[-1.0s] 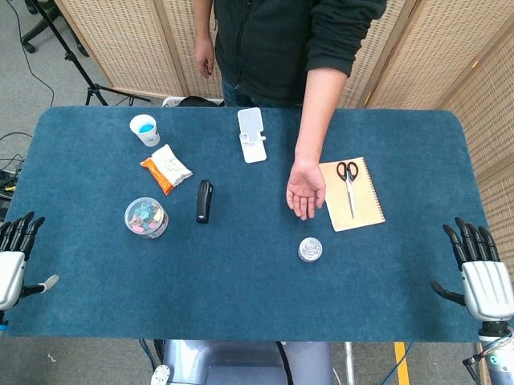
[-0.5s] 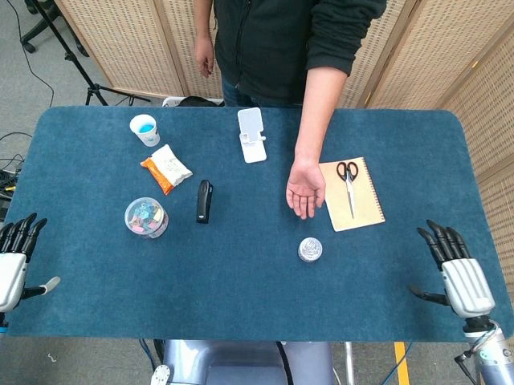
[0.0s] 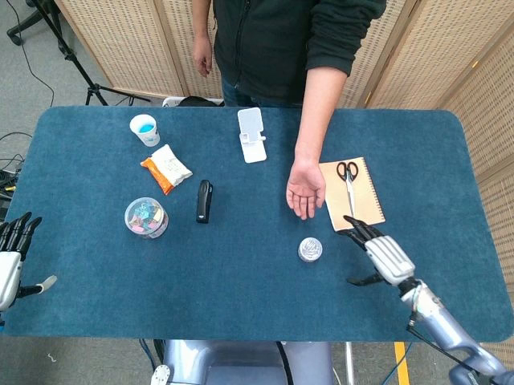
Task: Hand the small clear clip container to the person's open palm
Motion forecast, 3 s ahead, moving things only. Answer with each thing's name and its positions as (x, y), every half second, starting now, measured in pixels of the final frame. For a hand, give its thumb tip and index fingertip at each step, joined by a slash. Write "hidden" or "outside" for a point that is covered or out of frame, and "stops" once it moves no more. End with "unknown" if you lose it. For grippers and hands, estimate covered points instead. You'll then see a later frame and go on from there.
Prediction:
small clear clip container: (310, 249) (310, 249) (309, 249) (310, 245) (309, 201) (302, 198) (301, 199)
right robot hand: (347, 280)/(337, 232) (322, 271)/(310, 227) (311, 263)/(305, 232) (312, 259)/(308, 230) (309, 217)/(306, 186) (301, 213)/(299, 183) (328, 214)/(329, 163)

